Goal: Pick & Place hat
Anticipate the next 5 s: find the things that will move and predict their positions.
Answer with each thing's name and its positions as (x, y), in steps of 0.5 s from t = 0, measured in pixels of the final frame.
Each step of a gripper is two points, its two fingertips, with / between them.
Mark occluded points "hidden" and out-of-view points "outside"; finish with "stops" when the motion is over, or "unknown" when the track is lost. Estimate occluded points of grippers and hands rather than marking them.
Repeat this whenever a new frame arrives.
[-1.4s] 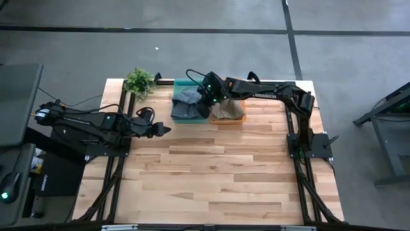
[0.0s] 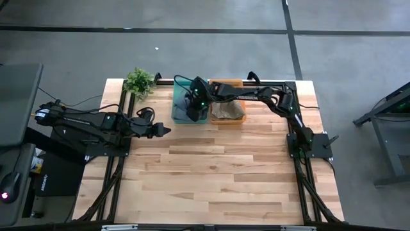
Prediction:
robot's left gripper: (166, 130)/(171, 130) (166, 130)/(171, 130) (166, 130)/(171, 130) (166, 130)/(171, 130) (166, 130)/(171, 130) (166, 130)/(171, 130) (165, 126)/(170, 127) (166, 123)/(166, 123) (163, 121)/(161, 121) (162, 118)/(161, 118) (161, 117)/(161, 117)
robot's right gripper: (186, 109)/(186, 109) (189, 102)/(189, 102) (209, 97)/(209, 97) (206, 106)/(206, 106) (204, 109)/(204, 109) (205, 107)/(205, 107) (211, 97)/(211, 97) (229, 103)/(229, 103) (249, 112)/(249, 112) (257, 115)/(257, 115) (260, 118)/(260, 118)

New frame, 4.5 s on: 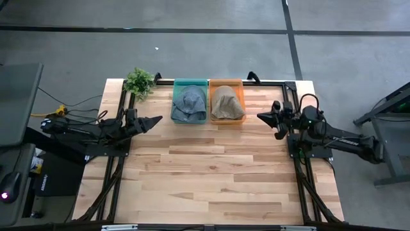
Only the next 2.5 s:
robot's right gripper: (257, 115)/(257, 115) (260, 118)/(260, 118) (261, 120)/(261, 120) (259, 128)/(259, 128) stops

